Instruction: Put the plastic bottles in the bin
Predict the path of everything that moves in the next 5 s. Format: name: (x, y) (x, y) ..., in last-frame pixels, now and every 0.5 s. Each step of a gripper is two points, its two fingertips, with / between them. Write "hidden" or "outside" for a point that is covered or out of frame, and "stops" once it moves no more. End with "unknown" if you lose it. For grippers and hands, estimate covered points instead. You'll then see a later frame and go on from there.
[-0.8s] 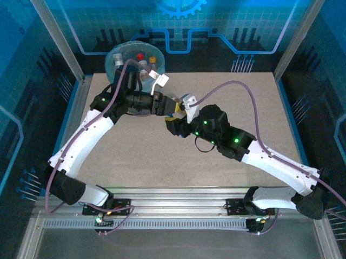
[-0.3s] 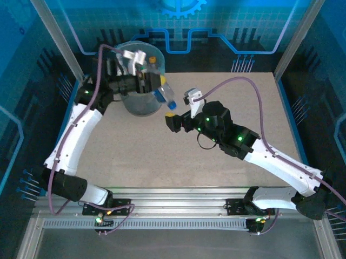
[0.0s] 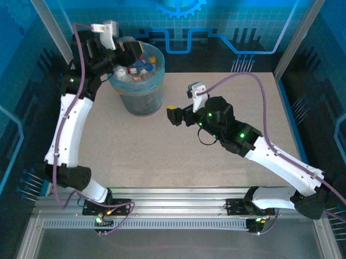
robot's left gripper: (130, 45)/(140, 45) (119, 37)/(130, 36) (126, 51)/(136, 50) (126, 50)/(139, 49) (118, 34)/(135, 32) (129, 47)/(137, 46) (129, 56)/(139, 55) (111, 57)/(125, 55) (101, 124)/(118, 122) (109, 124)/(126, 122) (111, 121)/(129, 120)
robot's right gripper: (170, 106)/(191, 96) (168, 108)/(189, 99) (167, 111)/(187, 102) (167, 112)/(187, 105) (167, 112)/(187, 104) (169, 112)/(190, 105) (170, 113)/(190, 106) (175, 107)/(196, 101) (222, 117)/(243, 115) (226, 125)/(245, 123) (223, 123)/(240, 120)

